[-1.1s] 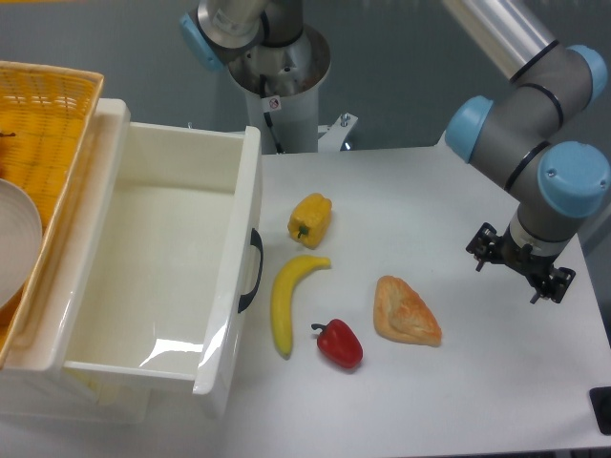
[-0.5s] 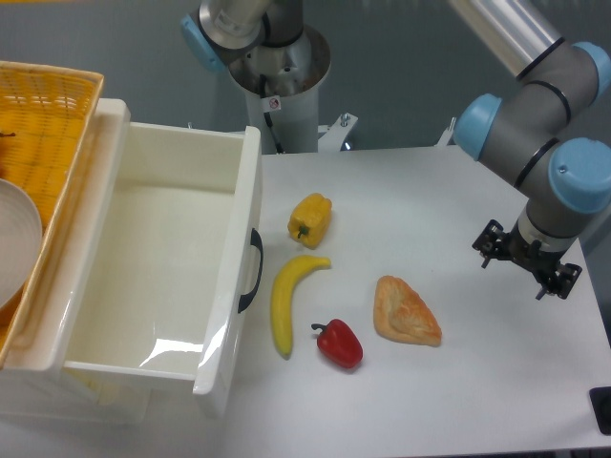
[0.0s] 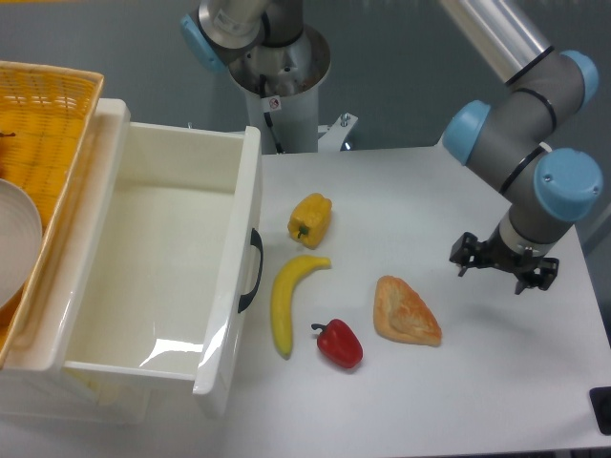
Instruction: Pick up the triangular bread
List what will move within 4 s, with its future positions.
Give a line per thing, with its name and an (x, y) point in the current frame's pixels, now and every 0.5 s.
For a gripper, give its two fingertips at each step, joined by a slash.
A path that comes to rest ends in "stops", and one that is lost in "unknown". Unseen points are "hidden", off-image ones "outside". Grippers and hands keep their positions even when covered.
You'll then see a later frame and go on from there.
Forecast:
triangular bread: (404, 314) (404, 314) (404, 314) (405, 315) (414, 317) (440, 315) (462, 296) (481, 279) (499, 269)
gripper: (517, 287)/(464, 272) (478, 296)/(428, 285) (450, 300)/(403, 291) (430, 307)/(401, 301) (418, 309)/(416, 308) (450, 310)/(450, 310) (472, 285)/(472, 285) (492, 271)/(492, 271) (517, 256)/(517, 256)

